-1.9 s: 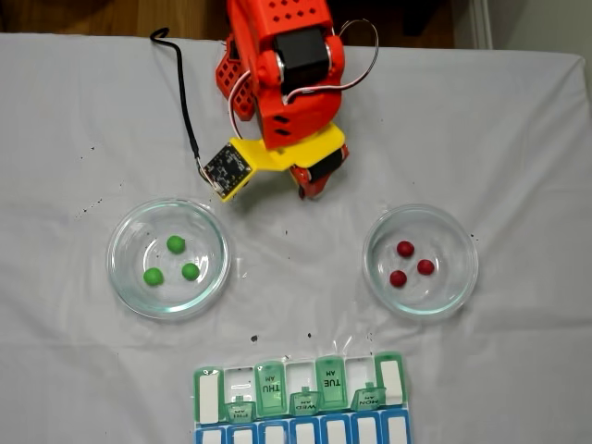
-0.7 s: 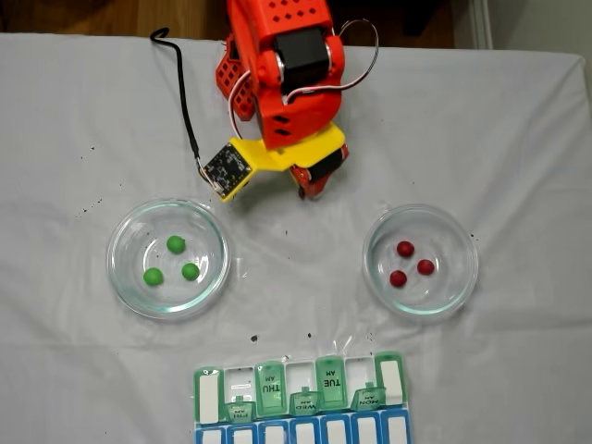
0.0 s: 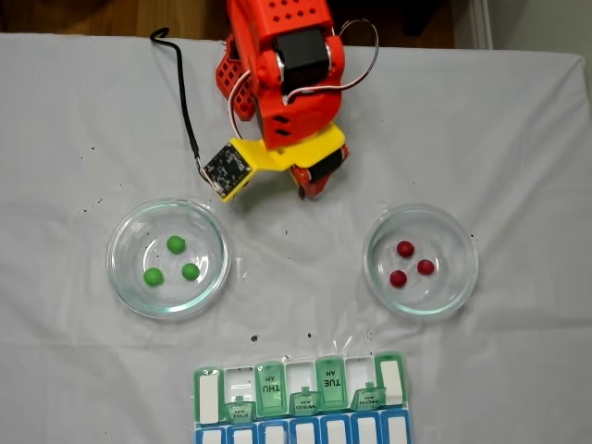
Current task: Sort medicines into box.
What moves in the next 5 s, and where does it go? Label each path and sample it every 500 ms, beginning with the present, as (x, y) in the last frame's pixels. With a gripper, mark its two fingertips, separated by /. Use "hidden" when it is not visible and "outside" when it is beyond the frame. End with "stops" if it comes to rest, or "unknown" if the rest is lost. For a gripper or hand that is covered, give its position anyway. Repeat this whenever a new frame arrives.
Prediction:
gripper: (297, 191)/(297, 191) (298, 191)/(298, 191) (301, 191)/(303, 193) (318, 206)/(318, 206) (331, 235)/(331, 235) (375, 227)/(375, 227) (401, 234)/(405, 237) (407, 237)/(422, 247) (405, 234)/(423, 246) (396, 237)/(415, 249) (390, 238)/(408, 250)

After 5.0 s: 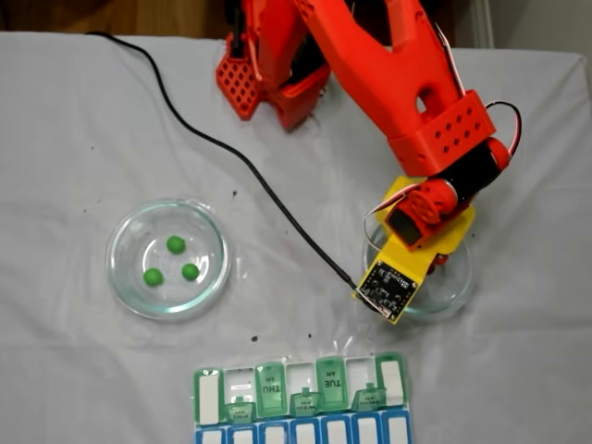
red pill: (426, 267) hidden hidden hidden hidden hidden hidden hidden hidden hidden (428, 246)
clear glass bowl: (418, 264) (416, 260) (415, 257) (415, 253) (415, 250) (416, 253) stops
gripper: (390, 238)/(408, 250) (382, 232)/(403, 247) (377, 225)/(400, 241) (381, 218)/(407, 236) (384, 207)/(409, 224) (386, 208)/(394, 213) (383, 252)/(392, 259) (371, 309)/(380, 318) (371, 353)/(380, 363) (363, 368)/(372, 377) (356, 382)/(374, 404)

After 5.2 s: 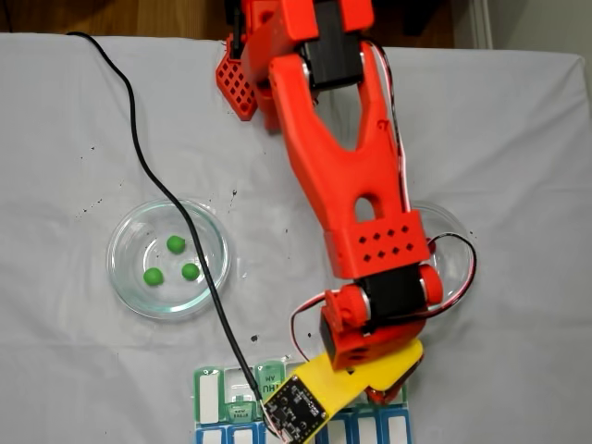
red pill: (428, 246) hidden hidden hidden hidden hidden hidden hidden hidden (420, 232) hidden
red pill: hidden hidden hidden (387, 240) (387, 240) (387, 239) (387, 238) (388, 238) (393, 235) (399, 232) hidden
gripper: (355, 378)/(376, 402) (358, 335)/(359, 335) (381, 269)/(381, 269) (389, 235)/(405, 252) (397, 218)/(419, 240) (401, 224)/(426, 247) (398, 214)/(425, 239) (409, 207)/(435, 231) (408, 201)/(426, 217) (408, 204)/(416, 211) (402, 220)/(409, 227)

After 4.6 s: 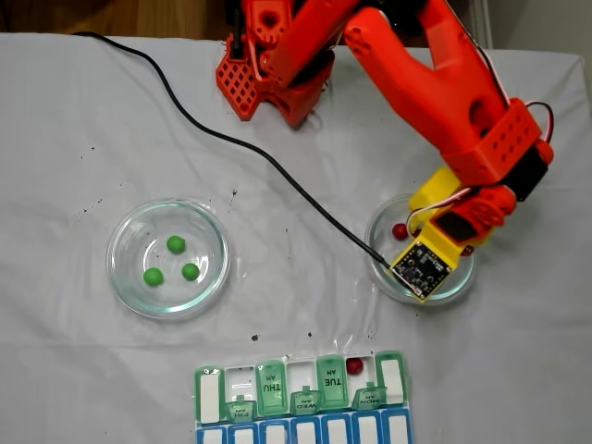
red pill: (420, 232) hidden hidden hidden hidden hidden hidden (302, 376) stops
gripper: (407, 206)/(414, 212) (405, 227)/(412, 234) (393, 306)/(401, 315) (299, 354)/(305, 365) (291, 339)/(297, 349) (297, 369)/(303, 379) (297, 379)/(303, 388) (300, 370)/(325, 406) (363, 299)/(363, 299) (406, 250)/(406, 250) (385, 234)/(405, 241)

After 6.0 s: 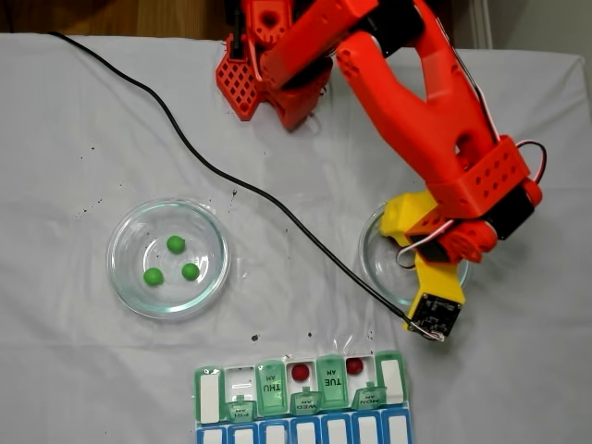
gripper: (375, 211)/(383, 213) (374, 273)/(384, 279) (287, 358)/(295, 368) (240, 352)/(246, 362) (238, 377)/(243, 387) (217, 399)/(222, 410) (226, 399)/(231, 409) (239, 405)/(244, 415) (236, 395)/(249, 418) (204, 342)/(205, 343) (180, 282)/(181, 282)

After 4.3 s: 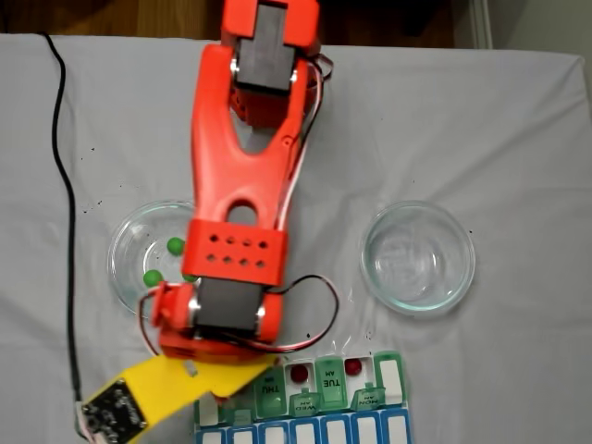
gripper: (223, 365)/(234, 382) (188, 311)/(188, 311) (180, 259)/(180, 259) (176, 262)/(184, 281) (174, 267)/(184, 290) (181, 263)/(192, 286) (184, 261)/(195, 284) (186, 264)/(197, 288) (190, 264)/(202, 288) (192, 266)/(202, 286) (194, 265)/(199, 276)

